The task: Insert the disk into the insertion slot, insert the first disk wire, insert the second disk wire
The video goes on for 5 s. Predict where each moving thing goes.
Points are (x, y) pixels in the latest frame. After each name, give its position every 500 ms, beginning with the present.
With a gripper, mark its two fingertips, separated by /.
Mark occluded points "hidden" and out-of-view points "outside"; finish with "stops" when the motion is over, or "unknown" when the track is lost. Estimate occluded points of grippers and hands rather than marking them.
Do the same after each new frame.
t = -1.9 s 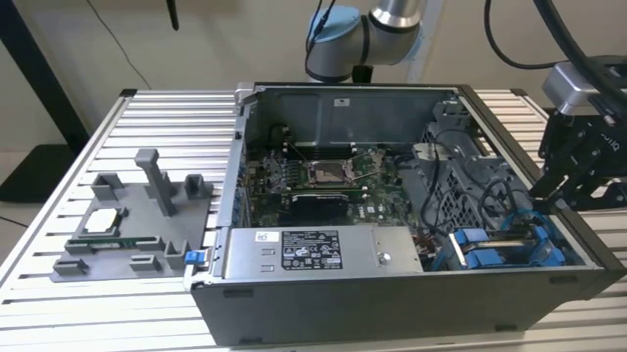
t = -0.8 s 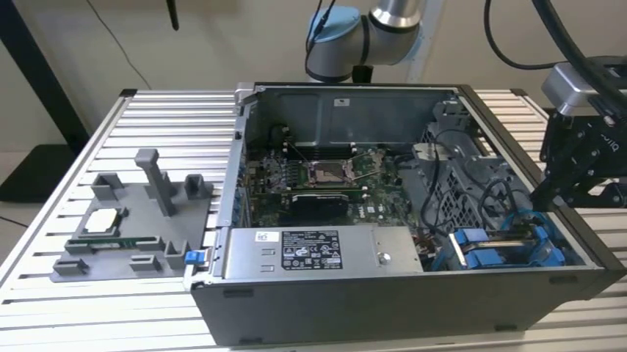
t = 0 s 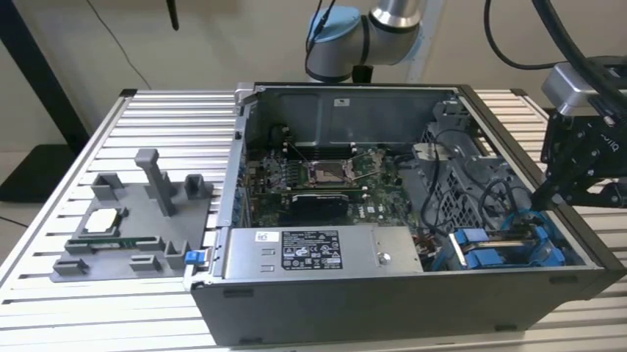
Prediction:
gripper: (541, 203)/(541, 203) (541, 202)/(541, 202) (540, 194)/(540, 194) (526, 193)/(526, 193) (509, 192)/(509, 192) (503, 196)/(503, 196) (502, 201)/(502, 201) (504, 204)/(504, 204) (507, 204)/(507, 204) (507, 206)/(507, 206) (506, 209)/(506, 209)

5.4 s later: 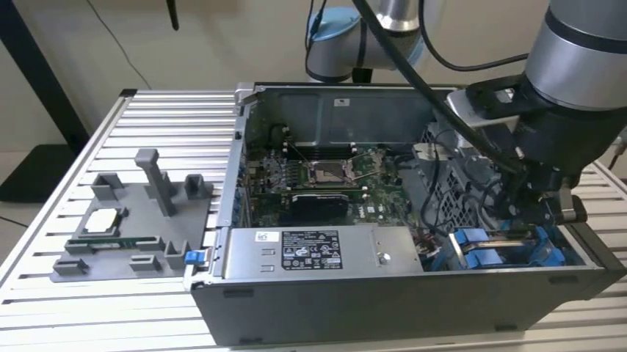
gripper: (506, 212)/(506, 212) (505, 215)/(505, 215) (504, 220)/(504, 220) (507, 223)/(507, 223) (511, 223)/(511, 223) (511, 223)/(511, 223) (511, 223)/(511, 223) (510, 224)/(510, 224) stops

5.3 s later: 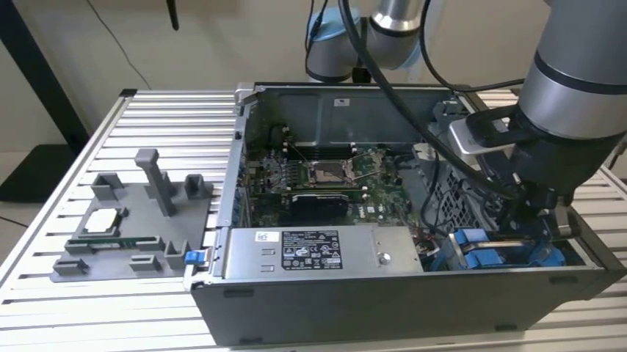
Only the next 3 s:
gripper: (507, 227)/(507, 227) (506, 227)/(506, 227) (506, 228)/(506, 228) (494, 194)/(526, 255) (502, 182)/(536, 244) (505, 175)/(541, 238) (504, 173)/(541, 236)

